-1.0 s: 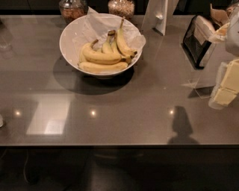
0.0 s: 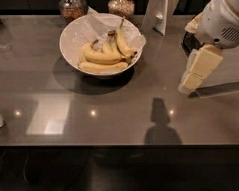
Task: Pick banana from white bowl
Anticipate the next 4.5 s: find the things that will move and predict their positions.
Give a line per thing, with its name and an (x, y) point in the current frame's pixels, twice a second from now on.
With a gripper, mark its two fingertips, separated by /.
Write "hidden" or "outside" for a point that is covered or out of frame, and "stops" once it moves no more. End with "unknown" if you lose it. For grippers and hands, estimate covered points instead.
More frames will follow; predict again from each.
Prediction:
curved yellow banana: (101, 56) (101, 56) (101, 56) (101, 56) (101, 56) (101, 56) (101, 57) (101, 56) (102, 56) (105, 52)
robot gripper with cream fingers: (186, 93)/(181, 89) (162, 83)/(158, 79) (138, 73)/(135, 68) (117, 66)/(116, 60) (104, 66)/(105, 57) (101, 67)/(102, 56) (97, 69)/(100, 55) (96, 68)/(99, 54) (97, 65)/(100, 54) (100, 59)/(103, 50)

